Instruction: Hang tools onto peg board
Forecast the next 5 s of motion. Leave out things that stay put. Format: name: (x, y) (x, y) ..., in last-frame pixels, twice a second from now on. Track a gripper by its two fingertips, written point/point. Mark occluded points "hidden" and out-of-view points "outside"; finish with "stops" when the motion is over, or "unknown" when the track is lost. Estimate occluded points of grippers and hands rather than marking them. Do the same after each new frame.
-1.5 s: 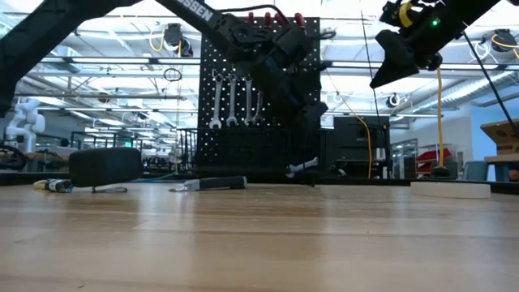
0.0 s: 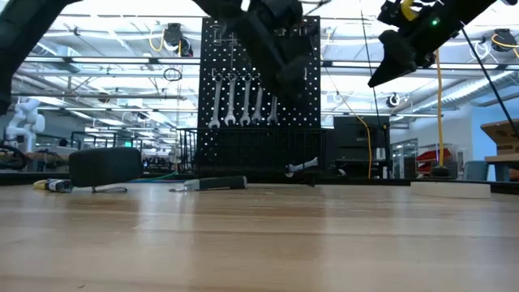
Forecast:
robot's left gripper: (302, 109)/(306, 109) (267, 76)/(268, 73) (223, 36)/(220, 33) (216, 45)/(213, 42) (214, 49)/(211, 46) (214, 49)/(211, 46) (214, 49)/(211, 47) (212, 53)/(208, 51) (211, 57)/(208, 55) (206, 78)/(204, 77) (208, 84)/(207, 82)
robot's right gripper: (369, 85)/(369, 85) (363, 82)/(363, 82) (319, 93)/(319, 93) (295, 118)/(295, 118) (294, 132)/(294, 132) (297, 147)/(297, 147) (298, 155)/(298, 155) (289, 140)/(289, 140) (293, 134)/(293, 134) (302, 105)/(302, 105) (333, 127)/(333, 127)

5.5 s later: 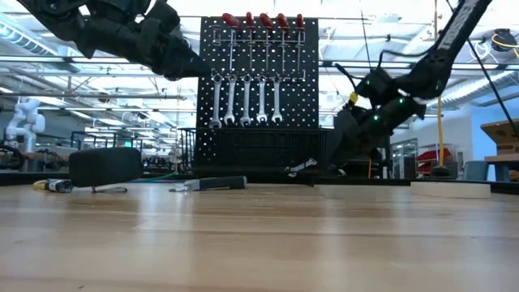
silver combination wrench: (301, 167) (301, 167) (300, 167) (296, 165) (291, 164) (291, 166) (291, 166) (290, 166) (287, 163) stops
black peg board with basket: (257, 101) (257, 101) (257, 100) (254, 100) (251, 99) (251, 99) (251, 99) (250, 99) stops
robot's left gripper: (212, 72)/(211, 69) (212, 75)/(211, 72) (213, 77)/(212, 74) (212, 77)/(211, 74) (212, 77)/(211, 74) (212, 79)/(210, 77) (211, 80)/(210, 77) (211, 80)/(210, 77) (212, 78)/(211, 76) (230, 66)/(230, 61) (281, 108)/(286, 107)
robot's right gripper: (329, 161)/(329, 161) (319, 168)/(319, 168) (312, 164)/(312, 164) (308, 157)/(308, 157) (306, 149)/(306, 149) (309, 148)/(309, 148) (322, 171)/(322, 171) (312, 167)/(312, 167) (304, 155)/(304, 155) (303, 151)/(303, 151) (303, 151)/(303, 151)

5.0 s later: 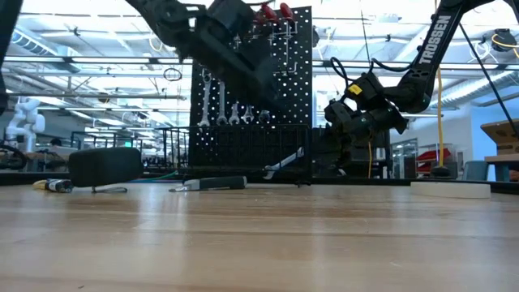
robot's left gripper: (281, 108)/(286, 107) (288, 120)/(295, 121) (299, 135)/(305, 136) (292, 144)/(297, 143) (290, 145)/(295, 145) (288, 146)/(293, 145) stops
robot's right gripper: (303, 151)/(303, 151) (302, 151)/(302, 151) (300, 149)/(300, 149) (299, 147)/(299, 147) (303, 151)/(303, 151) (313, 164)/(313, 164) (308, 162)/(308, 162) (315, 166)/(315, 166) (308, 161)/(307, 161) (302, 168)/(302, 168) (298, 161)/(298, 162)

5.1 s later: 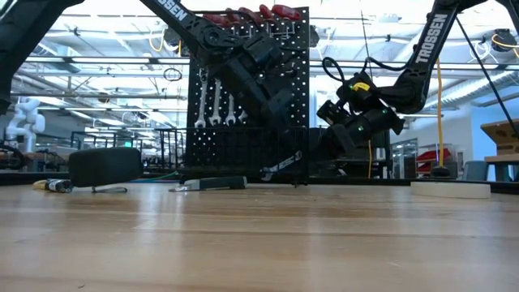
robot's left gripper: (290, 148)/(294, 147) (290, 147)/(294, 146) (293, 144)/(297, 143) (290, 146)/(294, 146) (297, 154)/(301, 153) (290, 149)/(294, 148) (283, 143)/(287, 143) (282, 145)/(288, 144) (283, 145)/(290, 143) (290, 157)/(297, 156) (289, 162)/(294, 161)

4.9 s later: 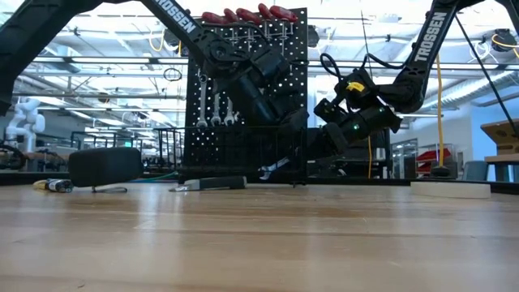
silver combination wrench: (281, 163) (279, 162) (280, 156) (288, 140) (297, 115) (298, 122) (301, 118) (303, 113) (306, 110) stops
robot's left gripper: (287, 162)/(294, 162) (291, 160)/(292, 160) (293, 147)/(293, 147) (300, 132)/(301, 132) (308, 107)/(308, 107) (314, 114)/(314, 113) (317, 105)/(318, 105) (318, 100)/(319, 100) (319, 101)/(320, 101) stops
robot's right gripper: (292, 156)/(293, 157) (293, 159)/(294, 159) (299, 164)/(302, 164) (303, 169)/(305, 170) (305, 171)/(308, 171) (305, 171)/(308, 171) (305, 170)/(308, 171) (321, 169)/(324, 167) (344, 99)/(339, 102) (327, 93)/(322, 97) (320, 88)/(318, 89)

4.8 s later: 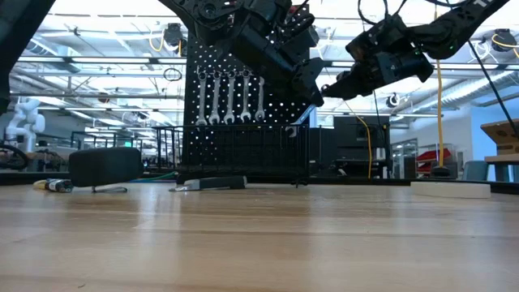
silver combination wrench: (308, 110) (308, 111) (308, 112) (308, 114) (308, 115) (308, 117) (308, 118) (308, 118) (308, 118) (304, 109) (310, 83)
robot's left gripper: (322, 100)/(323, 100) (322, 101)/(322, 101) (301, 122)/(306, 123) (285, 144)/(290, 143) (271, 153)/(273, 153) (275, 143)/(276, 144) (273, 118)/(274, 119) (262, 86)/(262, 86) (239, 68)/(233, 60) (226, 1)/outside (197, 1)/outside
robot's right gripper: (322, 92)/(318, 94) (320, 90)/(320, 90) (320, 94)/(320, 94) (319, 96)/(319, 96) (319, 97)/(319, 97) (319, 99)/(319, 99) (319, 99)/(319, 99) (319, 99)/(319, 99) (319, 99)/(318, 99) (317, 94)/(317, 94) (324, 66)/(324, 66)

